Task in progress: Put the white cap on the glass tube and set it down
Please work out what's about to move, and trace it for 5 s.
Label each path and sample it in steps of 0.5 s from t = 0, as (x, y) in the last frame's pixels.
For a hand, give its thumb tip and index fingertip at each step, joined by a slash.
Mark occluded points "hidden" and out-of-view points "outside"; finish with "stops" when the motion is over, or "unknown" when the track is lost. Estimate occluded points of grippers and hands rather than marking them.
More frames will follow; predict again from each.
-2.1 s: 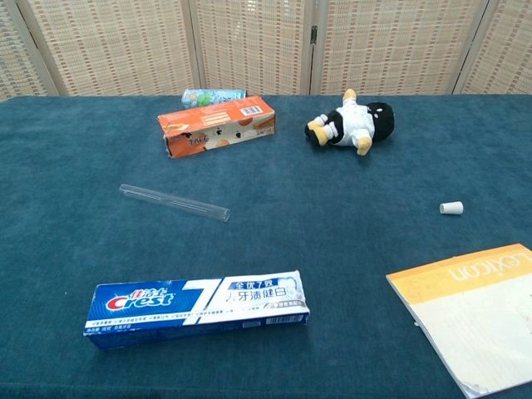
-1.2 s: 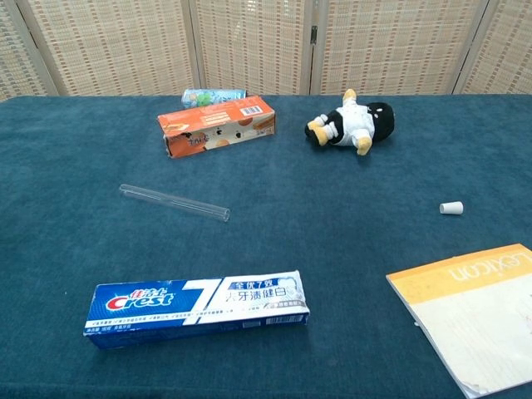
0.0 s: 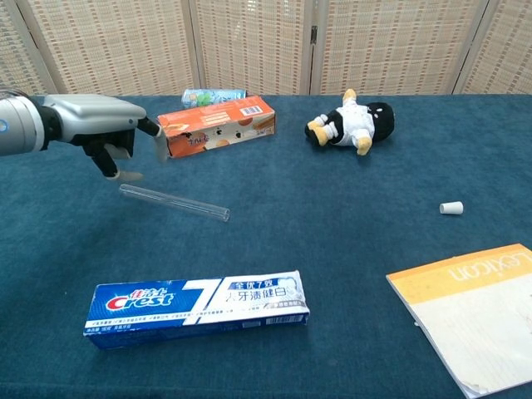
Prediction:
clear glass test tube: (175, 203) (175, 203) (175, 203) (174, 203) (175, 203) (165, 186) (134, 164) (95, 145) (96, 153) (96, 155) (96, 160)
left robot hand: (140, 176)/(163, 159) (152, 195)/(172, 177) (164, 205)/(178, 189) (172, 209)/(184, 195) (176, 209)/(185, 198) (166, 192)/(174, 180) (135, 170)/(143, 157) (96, 154)/(105, 139) (96, 161)/(106, 147) (96, 163)/(105, 149) (97, 168)/(106, 153)
right robot hand: outside outside outside outside outside outside outside (530, 137)/(525, 147) (530, 175)/(493, 191) (505, 185)/(467, 203) (487, 185)/(456, 209)

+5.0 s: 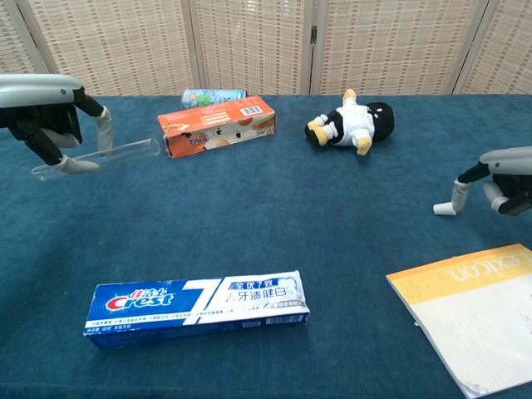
clear glass test tube: (96, 160) (98, 160) (101, 161) (102, 164) (104, 169) (105, 173) (104, 176) (102, 176) (105, 166) (134, 132) (175, 111)
small white cap: (445, 209) (436, 204) (436, 204) (436, 204) (436, 204) (436, 204) (436, 204) (435, 203) (432, 187) (410, 107) (367, 29)
left robot hand: (97, 168)/(106, 153) (99, 167)/(107, 154) (101, 168)/(109, 155) (102, 172)/(110, 158) (104, 177)/(112, 163) (105, 181)/(113, 168) (104, 183)/(112, 170) (103, 183)/(110, 169) (106, 173)/(113, 160) (134, 139)/(141, 126) (175, 118)/(180, 105)
right robot hand: (487, 185)/(456, 209) (487, 175)/(449, 195) (509, 115)/(462, 122) (486, 175)/(452, 139) (466, 198)/(441, 168) (450, 206)/(433, 188) (445, 207)/(432, 193) (442, 204)/(433, 194) (438, 187)/(430, 177) (418, 107)/(410, 95) (379, 25)/(370, 15)

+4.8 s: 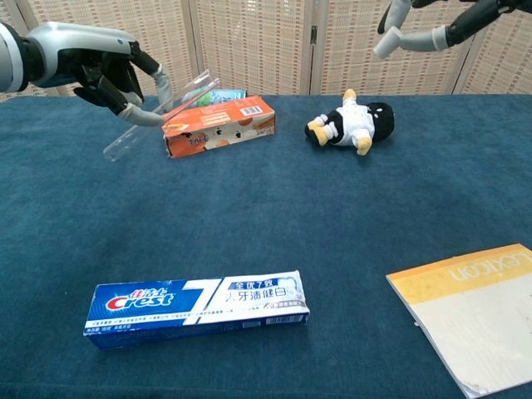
clear glass test tube: (162, 115) (191, 107) (202, 106) (205, 107) (208, 109) (209, 111) (210, 114) (209, 118) (197, 125) (186, 145) (188, 180)
small white cap: (388, 42) (338, 18) (302, 33) (286, 42) (280, 51) (272, 58) (264, 62) (262, 66) (258, 90) (253, 131) (253, 183)
left robot hand: (161, 121)/(167, 109) (191, 114)/(195, 101) (203, 113)/(206, 101) (206, 114)/(208, 101) (208, 116)/(211, 103) (210, 118)/(213, 106) (212, 120)/(214, 108) (211, 122)/(213, 110) (200, 131)/(203, 118) (191, 152)/(194, 139) (195, 187)/(198, 174)
right robot hand: (398, 41)/(390, 29) (351, 14)/(341, 4) (313, 31)/(305, 20) (297, 40)/(291, 28) (290, 48)/(285, 37) (282, 54)/(277, 44) (273, 60)/(268, 49) (269, 68)/(265, 50) (279, 80)/(266, 44) (321, 72)/(302, 24) (392, 52)/(373, 2)

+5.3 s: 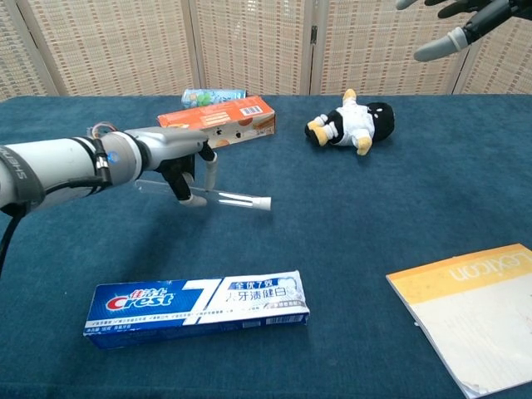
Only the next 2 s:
clear glass test tube: (199, 195) (206, 205) stops
small white cap: (262, 203) (266, 214) stops
left robot hand: (205, 202)/(209, 189) (199, 198)/(211, 178) (169, 164)/(185, 143) outside outside
right robot hand: (417, 56)/(399, 6) (449, 54)/(431, 6) (515, 52)/(493, 7) outside outside

